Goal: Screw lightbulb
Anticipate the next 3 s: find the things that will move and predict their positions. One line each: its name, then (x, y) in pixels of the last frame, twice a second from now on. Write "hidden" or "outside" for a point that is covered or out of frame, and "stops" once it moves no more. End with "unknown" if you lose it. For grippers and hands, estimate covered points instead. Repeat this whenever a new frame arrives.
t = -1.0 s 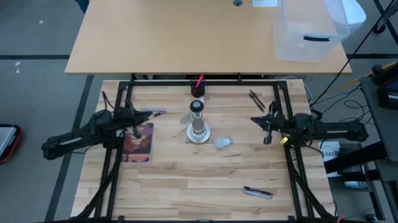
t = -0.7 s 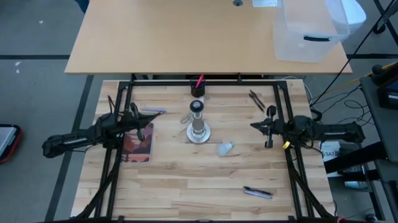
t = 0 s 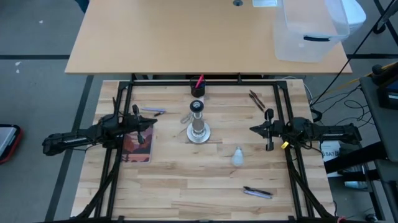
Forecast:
white lightbulb: (238, 157) (246, 157) (255, 152) (258, 146) (259, 146) (255, 151) (252, 155)

